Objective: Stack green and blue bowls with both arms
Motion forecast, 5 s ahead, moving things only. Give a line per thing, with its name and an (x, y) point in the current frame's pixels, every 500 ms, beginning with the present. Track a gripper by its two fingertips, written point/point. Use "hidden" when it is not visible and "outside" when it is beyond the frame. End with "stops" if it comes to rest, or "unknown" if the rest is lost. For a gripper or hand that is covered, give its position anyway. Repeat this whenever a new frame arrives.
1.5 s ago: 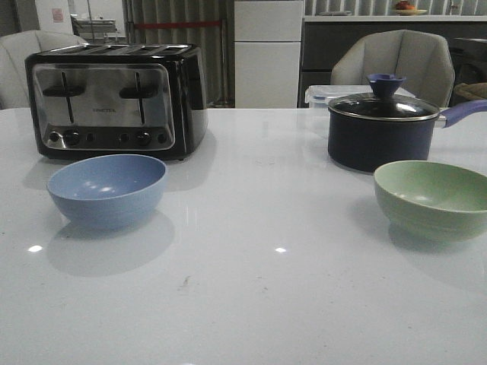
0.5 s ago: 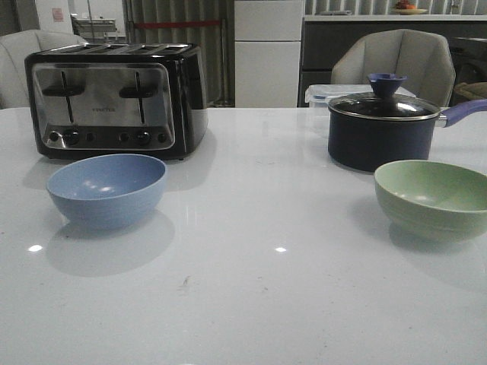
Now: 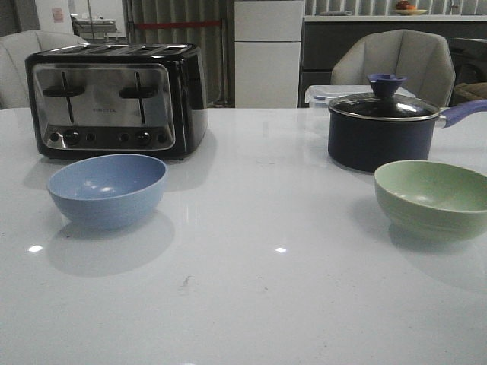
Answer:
green bowl: (435, 201) (435, 201) (435, 201) (435, 201) (435, 201) (436, 201) (425, 191) (352, 141) (239, 170) (239, 227) (238, 229)
robot's right gripper: outside outside outside outside outside (485, 181)/outside outside (391, 135)/(406, 135) (280, 159)/(294, 158) (278, 219)/(295, 216) (255, 123)/(289, 117)

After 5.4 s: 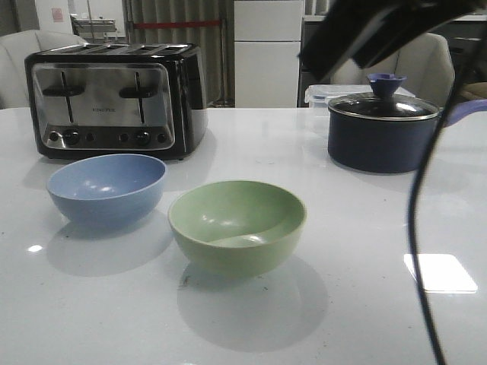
blue bowl: (107, 191) (107, 191) (107, 191) (107, 191) (111, 177) (121, 143) (130, 108) (185, 141) (227, 176) (231, 187) (234, 198)
robot's left gripper: outside outside outside/(5, 91) (28, 150)/(80, 155) (52, 204)/(93, 207) (71, 194)/(83, 194) (76, 105)/(86, 106) (169, 138)/(178, 139) (195, 181)/(205, 182) (187, 171)/(214, 174) (81, 36)/(111, 35)
robot's right gripper: (307, 71)/(345, 61) outside outside outside outside outside outside outside outside stops

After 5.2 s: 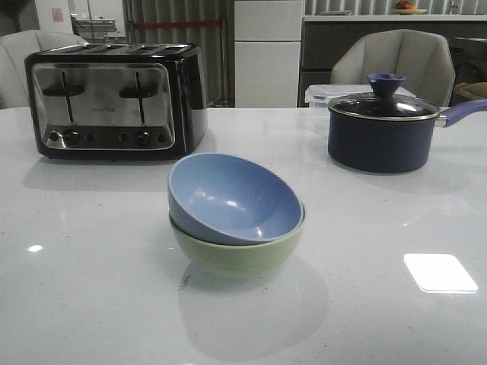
robot's left gripper: outside/(0, 9) outside outside outside outside outside outside outside outside stops

